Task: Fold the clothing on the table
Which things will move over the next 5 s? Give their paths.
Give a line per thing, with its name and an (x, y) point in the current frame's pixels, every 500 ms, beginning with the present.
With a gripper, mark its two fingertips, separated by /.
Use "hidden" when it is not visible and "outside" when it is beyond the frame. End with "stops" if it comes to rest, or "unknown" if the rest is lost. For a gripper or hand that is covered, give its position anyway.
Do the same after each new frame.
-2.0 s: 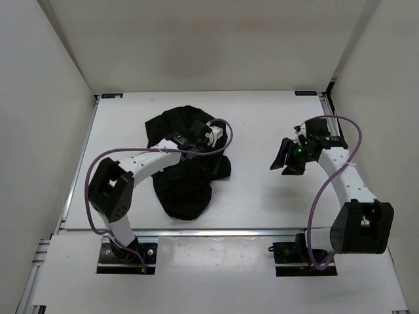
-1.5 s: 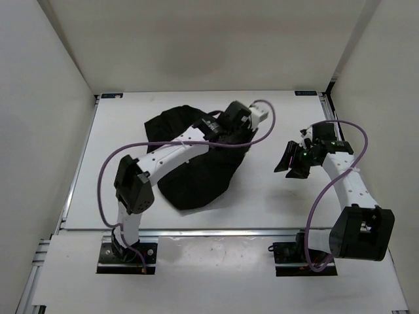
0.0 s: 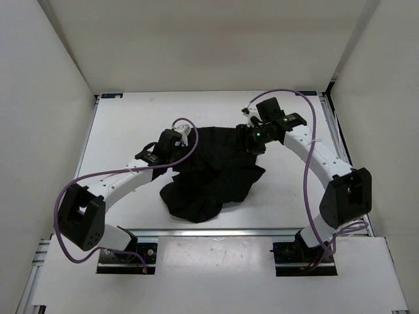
black pleated skirt: (213, 173) (209, 173) (219, 170) (240, 165) (250, 184) (251, 189) (248, 184) (238, 169) (211, 164) (196, 167) (196, 167)
robot's left gripper: (190, 167)/(204, 166) (181, 170)/(194, 168) (164, 162)/(178, 159) (163, 171)/(176, 168) (168, 176)/(180, 173) (216, 149)/(226, 145) (239, 163)/(246, 159) (223, 142)/(223, 142) (182, 148)/(182, 148) (165, 165)/(165, 165) (168, 167)/(168, 167)
robot's right gripper: (233, 157)/(242, 157) (231, 174)/(231, 174) (267, 140)/(267, 140) (257, 157)/(257, 157) (273, 233)/(273, 233) (275, 213)/(275, 213) (271, 215)/(271, 215) (276, 199)/(276, 199) (264, 158)/(264, 158) (284, 180)/(292, 180) (250, 183)/(261, 188)

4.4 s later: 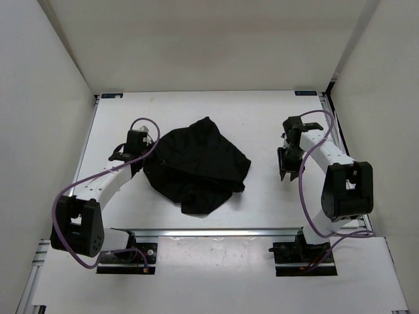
black pleated skirt: (196, 167) (195, 167) (198, 169) (199, 171) (200, 171) (198, 171) (202, 170) (209, 170) stops
robot's left gripper: (166, 164)/(166, 164) (167, 165)/(167, 165) (172, 174)/(172, 174) (176, 178)/(176, 178) (177, 178)/(177, 178) (176, 177)/(176, 177) (174, 172)/(174, 172) (172, 163)/(174, 162) (171, 185)/(177, 180) (177, 176)/(182, 169) (188, 185)/(192, 179)
robot's right gripper: (282, 180)/(290, 180) (256, 178)/(266, 181) (244, 189)/(247, 199) (240, 189)/(241, 197) (253, 188)/(253, 199) (251, 188)/(251, 195) (261, 164)/(261, 164) (266, 164)/(266, 164) (273, 166)/(273, 166) (269, 166)/(269, 166) (270, 165)/(270, 165)

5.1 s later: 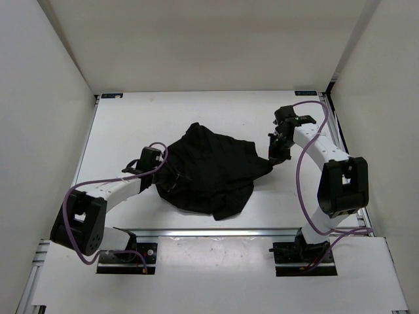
black pleated skirt: (211, 171) (209, 168) (207, 163) (208, 168) (209, 174) (222, 100) (219, 155) (220, 171) (221, 179) (227, 164) (232, 155)
robot's left gripper: (188, 187)/(192, 181) (190, 190)/(194, 185) (182, 145)/(182, 145) (178, 161)/(178, 161) (180, 170)/(180, 170) (172, 81)/(172, 81) (177, 186)/(177, 186) (174, 190)/(174, 190) (178, 188)/(178, 188) (177, 158)/(177, 158) (188, 135)/(188, 135)
robot's right gripper: (270, 165)/(270, 165) (270, 165)/(270, 165) (272, 160)/(272, 160) (273, 160)/(273, 160) (271, 170)/(271, 170) (279, 82)/(279, 82) (270, 181)/(270, 181) (267, 195)/(267, 195) (265, 205)/(265, 205) (268, 165)/(268, 165) (270, 156)/(270, 156)

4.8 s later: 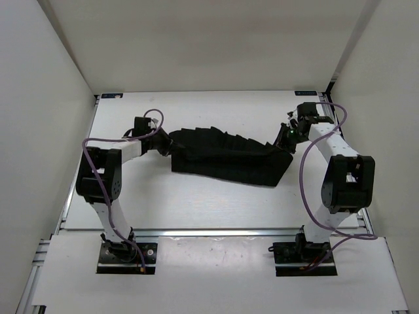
black pleated skirt: (228, 157) (238, 153) (241, 156) (242, 156) (239, 157) (228, 160) (222, 162) (221, 162) (219, 162) (211, 163) (216, 162)
robot's left gripper: (184, 148)/(184, 148) (189, 131)/(192, 120) (187, 131)/(189, 120) (204, 116)/(204, 116) (211, 142)/(211, 142) (187, 168)/(187, 168) (183, 159)/(183, 159) (166, 164)/(166, 164) (166, 171)/(166, 171) (169, 175)/(169, 175) (183, 180)/(183, 180)
robot's right gripper: (269, 153)/(269, 153) (274, 162)/(274, 162) (278, 157)/(292, 166) (267, 162)/(267, 162) (267, 177)/(267, 177) (262, 167)/(262, 167) (273, 152)/(285, 158) (273, 168)/(284, 176) (264, 163)/(273, 170) (254, 173)/(254, 173) (279, 179)/(279, 179)

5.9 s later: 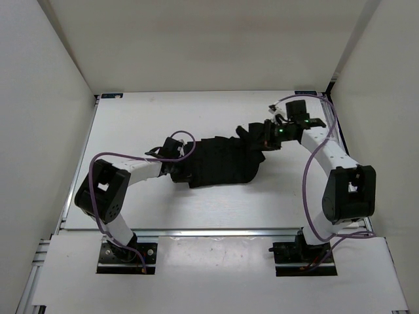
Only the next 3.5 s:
black pleated skirt: (224, 159) (214, 161) (204, 159) (202, 161) (197, 159) stops
robot's left gripper: (193, 180)/(193, 180) (192, 179)/(192, 179) (189, 179)/(189, 179) (188, 178)/(188, 178) (165, 166)/(165, 166) (177, 164)/(177, 164) (182, 185)/(182, 185) (165, 170)/(180, 162)
robot's right gripper: (251, 149)/(251, 149) (208, 153)/(208, 153) (193, 152)/(193, 152) (185, 158)/(189, 161) (201, 140)/(204, 144) (208, 152)/(211, 155) (216, 150)/(218, 154) (241, 134)/(247, 137)

